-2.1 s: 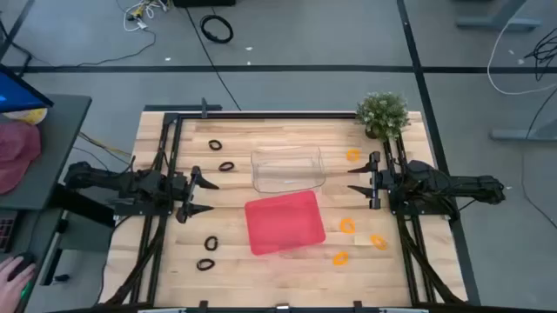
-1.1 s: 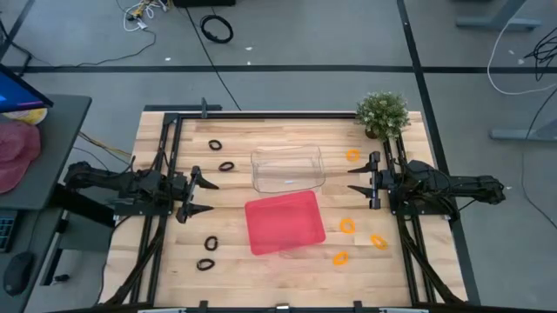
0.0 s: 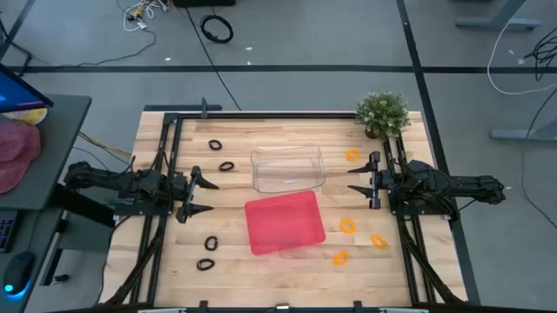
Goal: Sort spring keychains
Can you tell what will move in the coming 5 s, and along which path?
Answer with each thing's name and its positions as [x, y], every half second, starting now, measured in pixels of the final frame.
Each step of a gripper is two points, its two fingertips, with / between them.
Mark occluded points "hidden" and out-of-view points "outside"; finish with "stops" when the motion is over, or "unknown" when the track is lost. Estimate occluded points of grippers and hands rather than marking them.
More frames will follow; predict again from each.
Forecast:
robot's left gripper: [219, 189]/[214, 208] [219, 189]/[214, 208] [219, 189]/[214, 208] [219, 189]/[214, 207] [217, 187]/[209, 204] [199, 177]/[187, 196] [192, 162]/[181, 183] [176, 127]/[167, 154] [162, 104]/[152, 135] [165, 93]/[154, 125] [177, 98]/[169, 129]

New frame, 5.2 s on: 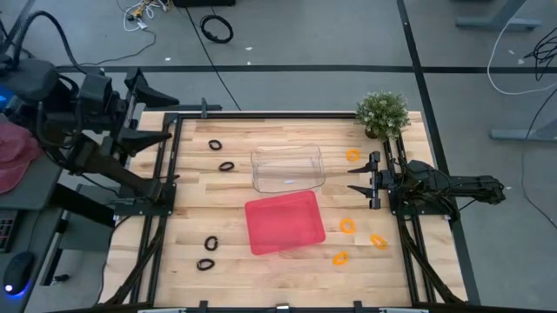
robot's left gripper: [180, 101]/[172, 132] [194, 128]/[189, 155] [198, 146]/[194, 171] [208, 158]/[204, 183] [212, 184]/[209, 208] [199, 180]/[199, 202] [194, 185]/[196, 206] [195, 180]/[199, 201] [190, 199]/[186, 220] [194, 200]/[189, 222] [204, 194]/[201, 216]

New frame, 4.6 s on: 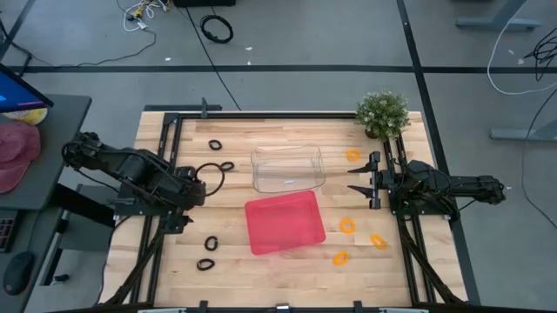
robot's left gripper: [199, 199]/[194, 221] [203, 191]/[200, 214] [195, 200]/[194, 222] [186, 206]/[186, 228] [188, 220]/[187, 242] [191, 228]/[189, 250] [193, 231]/[190, 252] [193, 231]/[190, 252] [193, 225]/[191, 246] [192, 223]/[191, 244] [195, 229]/[193, 250]

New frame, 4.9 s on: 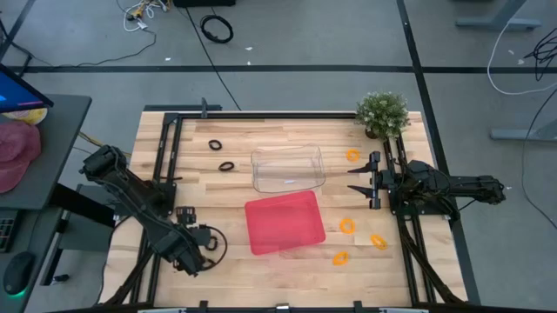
robot's left gripper: [193, 226]/[192, 247] [194, 232]/[192, 253] [195, 234]/[193, 255] [194, 233]/[192, 253] [199, 236]/[197, 256] [203, 234]/[201, 254] [203, 234]/[201, 254] [203, 234]/[201, 254] [203, 234]/[202, 254] [208, 236]/[207, 256] [208, 236]/[207, 256]

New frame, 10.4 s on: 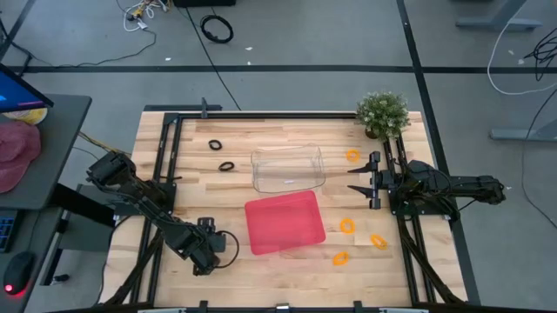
robot's left gripper: [215, 237]/[214, 256] [215, 237]/[214, 256] [215, 237]/[213, 256] [215, 238]/[214, 256] [215, 240]/[214, 255] [215, 247]/[215, 251] [215, 249]/[215, 250] [215, 249]/[215, 250] [218, 249]/[218, 250] [223, 243]/[222, 243] [223, 237]/[223, 237]

